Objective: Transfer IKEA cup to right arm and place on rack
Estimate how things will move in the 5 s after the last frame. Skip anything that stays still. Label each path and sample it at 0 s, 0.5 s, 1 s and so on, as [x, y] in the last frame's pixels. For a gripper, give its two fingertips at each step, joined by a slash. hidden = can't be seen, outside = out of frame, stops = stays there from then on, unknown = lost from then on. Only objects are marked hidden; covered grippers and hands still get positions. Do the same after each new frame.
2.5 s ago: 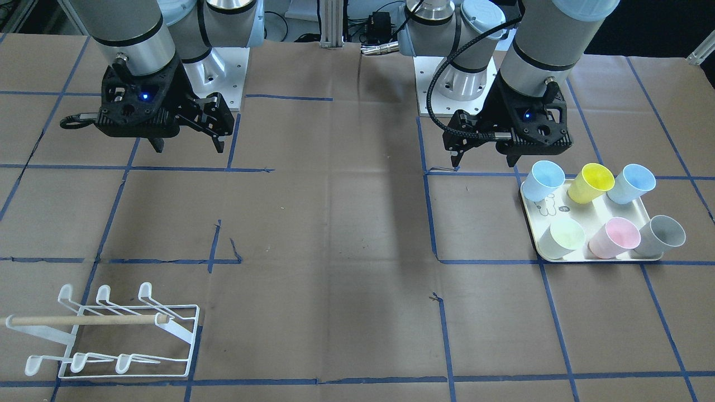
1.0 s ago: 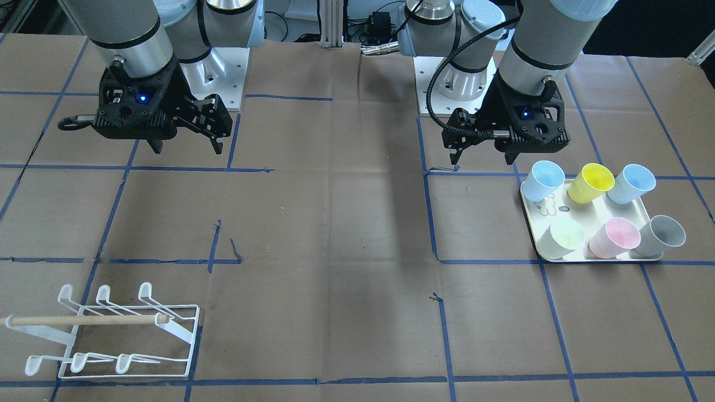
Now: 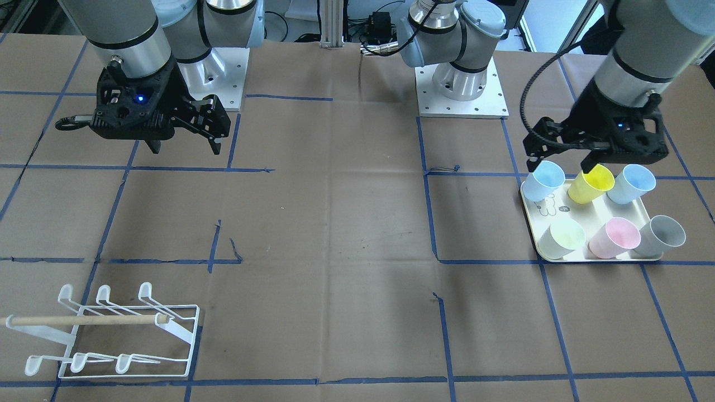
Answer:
pale whitish-green cup: [561, 237] [561, 237] [561, 237] [561, 237] [561, 237] [561, 237] [569, 240] [568, 243] [519, 237] [470, 231] [425, 232]
robot's left gripper: [610, 169]/[561, 168] [614, 180]/[570, 179] [599, 209]/[557, 208] [572, 220]/[533, 220] [563, 224]/[526, 225] [562, 228]/[529, 227] [556, 235]/[553, 234] [582, 229]/[581, 229] [579, 215]/[578, 215] [489, 205]/[488, 205] [420, 205]/[419, 204]
robot's right gripper: [216, 149]/[161, 149] [216, 150]/[162, 149] [216, 151]/[162, 150] [217, 153]/[163, 153] [215, 173]/[159, 172] [211, 197]/[155, 192] [221, 204]/[169, 197] [229, 215]/[187, 207] [260, 212]/[227, 210] [262, 183]/[245, 185] [251, 162]/[252, 166]

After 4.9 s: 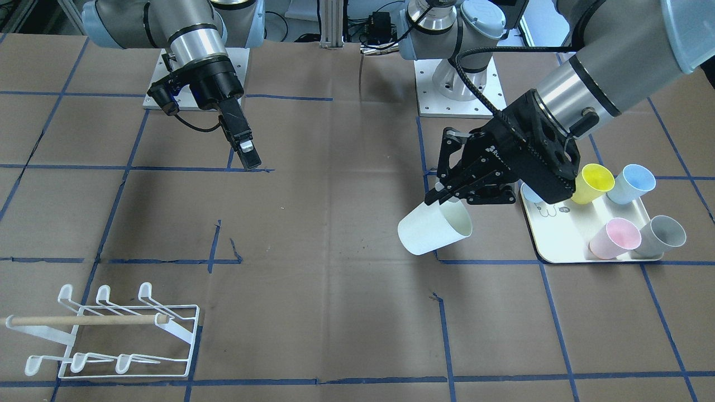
pale whitish-green cup: [435, 227] [398, 240] [351, 213] [327, 192] [318, 178] stops
robot's left gripper: [431, 202]/[430, 201] [398, 215]/[397, 214] [353, 194]/[353, 192] [323, 162]/[322, 161] [320, 153]/[319, 152] [320, 153]/[319, 152] [320, 153]/[319, 152] [320, 153]/[320, 152] [320, 153]/[320, 152] [324, 159]/[317, 147] [353, 175]/[322, 131]
robot's right gripper: [254, 167]/[252, 169] [244, 140]/[250, 155] [246, 134]/[252, 152] [255, 152]/[261, 159] [274, 163]/[279, 165] [300, 169]/[301, 170] [309, 184]/[308, 181] [313, 193]/[311, 189] stops

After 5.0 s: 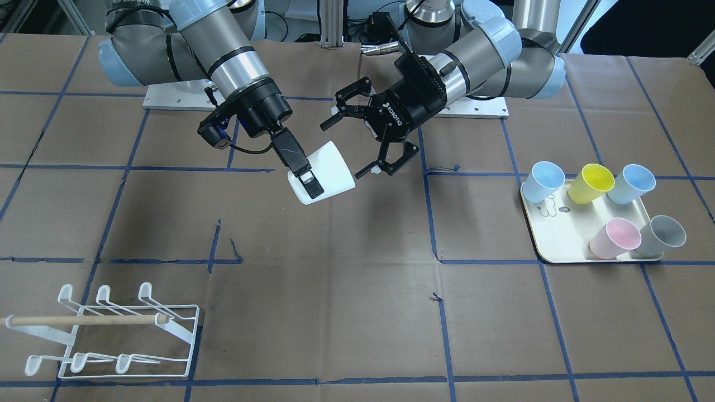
pale whitish-green cup: [322, 173] [291, 208] [260, 243] [166, 299] [102, 338] [94, 347] [97, 348] [99, 349] [102, 350] [101, 354] [111, 357]
robot's left gripper: [353, 176]/[322, 132] [415, 198]/[378, 155] [468, 235]/[425, 207] [512, 234]/[466, 228] [521, 171]/[471, 173] [518, 139]/[466, 140] [526, 138]/[475, 137] [560, 128]/[515, 125] [571, 131]/[531, 130] [570, 148]/[532, 148] [554, 168]/[518, 168]
robot's right gripper: [317, 194]/[315, 191] [304, 216]/[296, 218] [252, 270]/[229, 275] [160, 317]/[119, 322] [112, 354]/[62, 359] [106, 364]/[60, 367] [113, 364]/[70, 366] [116, 365]/[74, 367] [114, 365]/[71, 367] [113, 369]/[69, 371] [119, 372]/[76, 374]

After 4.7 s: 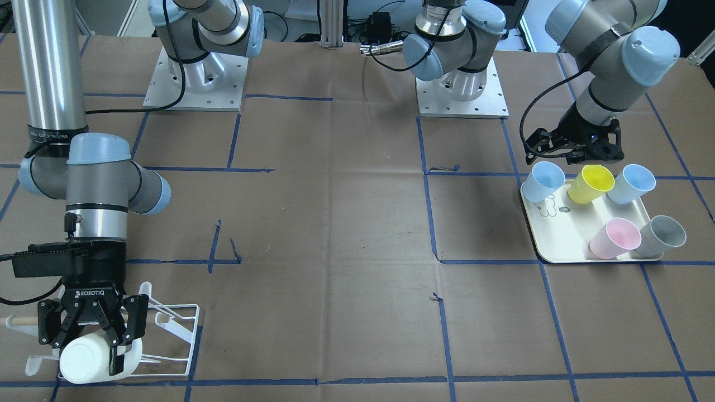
pale whitish-green cup: [101, 356] [118, 358] [136, 359] [136, 363] stops
light blue cup: [543, 181] [543, 181] [543, 181] [562, 183] [582, 186] [572, 194] [552, 203] [483, 217] [416, 231] [396, 226] [377, 222]
robot's left gripper: [566, 160]/[529, 161] [548, 171]/[514, 172] [547, 177]/[515, 177] [536, 180]/[529, 180] [563, 180]/[562, 180] [595, 175]/[594, 175] [532, 186]/[530, 186] [453, 194]/[452, 194] [407, 205]/[406, 204] [378, 201]/[377, 200] [368, 201]/[367, 200]
robot's right gripper: [113, 371]/[70, 374] [125, 371]/[83, 374] [137, 365]/[78, 369] [126, 361]/[64, 366] [118, 319]/[48, 326] [186, 241]/[127, 257] [238, 188]/[205, 210] [250, 167]/[247, 190] [251, 177]/[264, 189] [269, 199]/[278, 194] [297, 191]/[302, 187]

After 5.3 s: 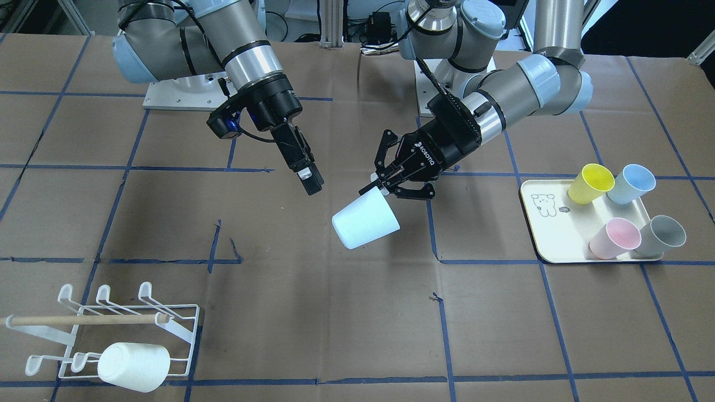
light blue cup: [365, 219] [365, 218] [364, 216] [364, 216] [364, 216] [365, 216] [365, 216] [314, 246] [251, 283] [136, 319] [35, 348]
robot's left gripper: [362, 198]/[361, 197] [360, 195]/[359, 194] [359, 194]/[359, 193] [359, 194]/[359, 193] [359, 194]/[359, 193] [362, 197]/[358, 191] [380, 210]/[354, 172] [442, 222]/[406, 176] [500, 256]/[456, 219] [514, 275]/[462, 262] [525, 204]/[475, 204]
robot's right gripper: [314, 190]/[318, 184] [334, 200]/[334, 191] [349, 214]/[347, 204] [358, 227]/[354, 215] [359, 231]/[356, 219] [361, 232]/[359, 222] [361, 232]/[358, 223] [338, 249]/[337, 241] [259, 297]/[254, 294] [136, 341]/[119, 339] [16, 367]/outside

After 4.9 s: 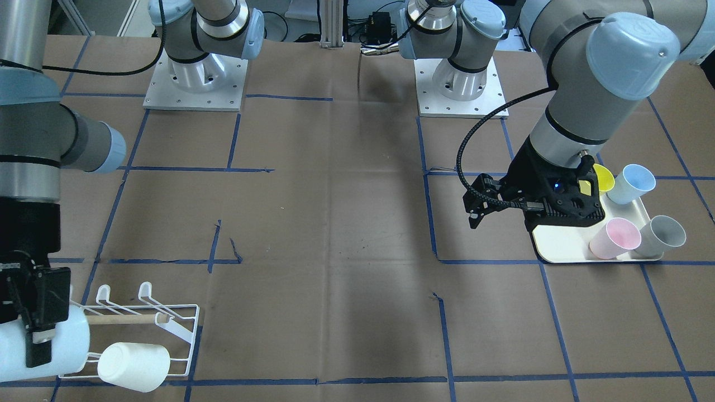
light blue cup: [39, 345] [24, 356] [9, 368] [14, 366] [21, 364] [31, 365] [41, 366] [52, 367] stops
robot's left gripper: [524, 227]/[474, 224] [519, 167]/[470, 169] [518, 160]/[469, 164] stops
robot's right gripper: [41, 362]/[11, 359] outside [0, 384]/outside [14, 381]/outside [30, 378]/outside [38, 374]/outside [6, 379]/outside [0, 358]/outside [105, 284]/[35, 285] [181, 191]/[119, 193] [193, 163]/[135, 165]

